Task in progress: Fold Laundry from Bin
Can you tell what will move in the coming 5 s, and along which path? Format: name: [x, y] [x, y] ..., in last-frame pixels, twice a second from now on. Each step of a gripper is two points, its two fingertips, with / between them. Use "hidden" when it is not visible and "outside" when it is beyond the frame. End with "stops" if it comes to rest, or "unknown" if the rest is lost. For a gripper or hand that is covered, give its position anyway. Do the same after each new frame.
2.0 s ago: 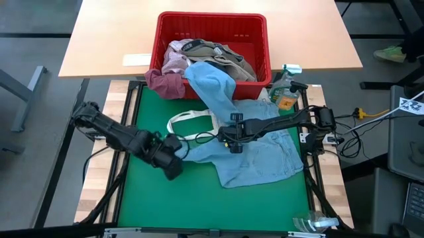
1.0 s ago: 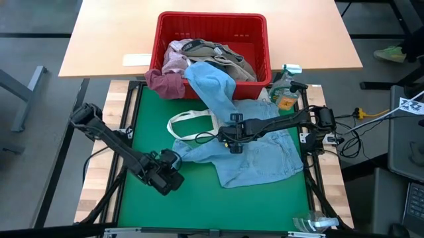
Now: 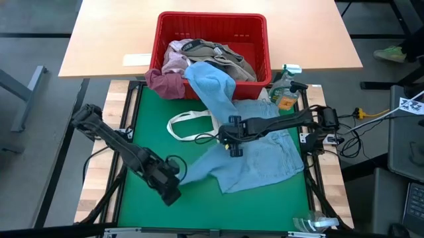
robot's left gripper: [166, 194]/[167, 194] [168, 192]/[168, 193] [162, 174]/[162, 175] [161, 157]/[165, 160] [155, 158]/[160, 162] [159, 176]/[164, 180] [161, 179]/[169, 182] [164, 174]/[172, 176] [166, 175]/[173, 176] [164, 174]/[165, 174] [147, 176]/[147, 176]
robot's right gripper: [230, 136]/[230, 135] [228, 137]/[228, 137] [228, 131]/[228, 130] [228, 131]/[228, 130] [228, 130]/[228, 130] [228, 131]/[228, 130] [228, 131]/[228, 130] [228, 131]/[228, 130] [228, 131]/[228, 130] [228, 131]/[228, 130] [215, 138]/[215, 138]

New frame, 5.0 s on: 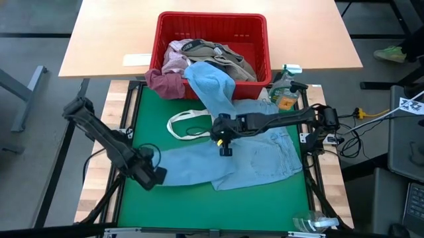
light blue jeans: [235, 139] [231, 143] [231, 142] [229, 142] [227, 142] [225, 146] [225, 148] [227, 148] [228, 147] [231, 145] [236, 143]
robot's left gripper: [147, 176]/[147, 176] [117, 184]/[117, 185] [106, 186]/[106, 186] [104, 186]/[104, 186] [96, 188]/[97, 188] [95, 188]/[96, 189] [95, 189]/[95, 189] [95, 189]/[95, 189] [109, 189]/[109, 189] [156, 178]/[156, 178] [207, 165]/[207, 166]
robot's right gripper: [215, 138]/[215, 138] [223, 152]/[223, 151] [215, 141]/[215, 141] [196, 134]/[195, 134] [190, 136]/[189, 135] [192, 136]/[192, 130] [228, 162]/[227, 154] [248, 162]/[247, 155] [252, 161]/[251, 154] stops

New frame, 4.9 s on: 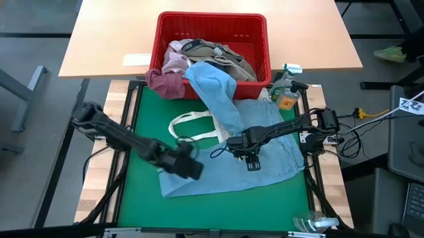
robot's left gripper: [201, 166]/[201, 166] [230, 170]/[230, 170] [237, 169]/[237, 169] [245, 169]/[245, 169] [249, 173]/[249, 174] [248, 168]/[250, 174] [247, 160]/[248, 167] [210, 155]/[212, 162] [203, 157]/[204, 163] [203, 160]/[204, 166] [202, 161]/[203, 165]
robot's right gripper: [250, 159]/[249, 152] [253, 155]/[252, 147] [253, 153]/[252, 145] [251, 150]/[250, 141] [248, 147]/[247, 138] [249, 147]/[247, 138] [251, 153]/[249, 145] [240, 158]/[238, 150] [241, 157]/[239, 149] [239, 159]/[237, 151] [240, 156]/[239, 154]

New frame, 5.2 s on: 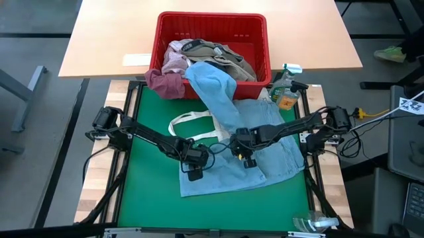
light blue jeans: [241, 139] [240, 138] [239, 136] [239, 136] [239, 137] [239, 137] [237, 139] [234, 140] [230, 143] [224, 147] [224, 147]
robot's left gripper: [199, 161]/[199, 163] [194, 156]/[194, 156] [196, 146]/[197, 147] [196, 148]/[198, 152] [200, 151]/[202, 154] [196, 168]/[198, 171] [191, 179]/[193, 183] [186, 185]/[187, 189] [171, 197]/[173, 200] [165, 203]/[167, 207] [152, 191]/[155, 194]
robot's right gripper: [239, 151]/[239, 150] [245, 141]/[245, 141] [246, 141]/[246, 141] [245, 142]/[246, 140] [244, 140]/[246, 134] [243, 155]/[243, 149] [244, 170]/[243, 164] [245, 171]/[245, 165] [245, 171]/[244, 165] [250, 168]/[248, 162] [250, 168]/[248, 162]

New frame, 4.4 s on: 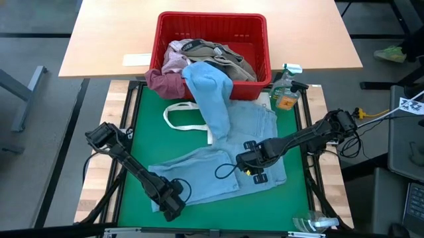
light blue jeans: [224, 147] [224, 147] [224, 147] [224, 147] [224, 147] [224, 147] [225, 147] [227, 147] [233, 143] [239, 137] [241, 136]
robot's left gripper: [164, 202]/[166, 206] [157, 194]/[160, 198] [147, 188]/[151, 191] [146, 183]/[155, 186] [148, 189]/[156, 190] [152, 188]/[156, 189] [154, 191]/[155, 191] [165, 197]/[165, 197] [194, 177]/[194, 177] [227, 155]/[227, 155] [252, 156]/[252, 156]
robot's right gripper: [250, 168]/[248, 162] [250, 168]/[248, 162] [250, 168]/[248, 162] [250, 168]/[248, 162] [250, 168]/[248, 162] [250, 168]/[248, 162] [252, 167]/[250, 161] [256, 163]/[254, 157] [257, 163]/[255, 156] [263, 153]/[262, 146] [266, 136]/[267, 130]

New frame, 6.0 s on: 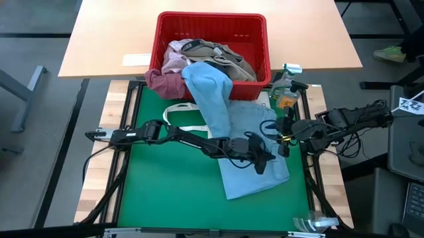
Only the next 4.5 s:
white tote bag: [226, 119] [226, 119] [226, 119] [226, 119] [226, 119] [226, 119] [228, 122] [231, 128] stops
robot's left gripper: [275, 157]/[275, 157] [275, 157]/[275, 157] [274, 156]/[276, 158] [276, 152]/[276, 157] [250, 160]/[250, 165] [235, 170]/[235, 176] [229, 182]/[228, 187] [229, 190]/[228, 196] [230, 162]/[230, 168] [227, 160]/[227, 165]
robot's right gripper: [265, 135]/[266, 128] [265, 135]/[266, 128] [265, 135]/[266, 128] [267, 136]/[268, 130] [267, 144]/[268, 138] [263, 155]/[264, 150] [264, 166]/[265, 161] [270, 175]/[269, 171] [262, 173]/[262, 168] [265, 166]/[266, 161]

